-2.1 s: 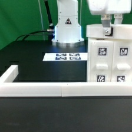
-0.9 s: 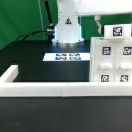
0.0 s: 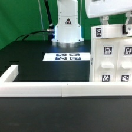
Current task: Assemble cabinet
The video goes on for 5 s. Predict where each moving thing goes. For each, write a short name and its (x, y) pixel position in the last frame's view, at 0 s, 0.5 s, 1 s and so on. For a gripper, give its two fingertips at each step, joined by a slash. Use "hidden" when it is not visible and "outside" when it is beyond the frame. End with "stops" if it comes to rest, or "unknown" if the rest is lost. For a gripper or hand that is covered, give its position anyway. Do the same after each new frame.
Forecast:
white cabinet top: (116, 31) (116, 31) (115, 32) (115, 33) stops
gripper: (109, 33)/(125, 32) (112, 33)/(120, 33) (117, 33)/(115, 34) (118, 33)/(115, 35) (119, 28)/(119, 28) (119, 26)/(122, 24) (113, 21)/(131, 15) (111, 23)/outside (110, 23)/outside (109, 22)/outside (109, 25)/(126, 23)

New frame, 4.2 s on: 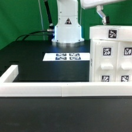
white cabinet top: (114, 33) (114, 33) (114, 33) (115, 33) (116, 33) (117, 33) (114, 33) (113, 33) (113, 33) (113, 32) (112, 30)
white cabinet body with doors: (115, 64) (115, 64) (115, 64) (115, 64) (114, 64) (114, 64) (114, 64) (114, 63) (114, 63) (112, 61) (109, 59)
gripper: (109, 23)/outside (109, 23)/(130, 20) (109, 29)/(124, 27) (108, 34)/(123, 31) (108, 34)/(122, 31) (105, 33)/(125, 31) (104, 34)/(127, 31) (105, 34)/(126, 31) (107, 33)/(124, 31) (113, 32)/(119, 32) (117, 30)/(111, 32)

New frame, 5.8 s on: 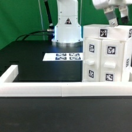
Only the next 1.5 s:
gripper: (125, 23)/(116, 25) outside/(126, 10) outside/(127, 11) outside/(127, 11)

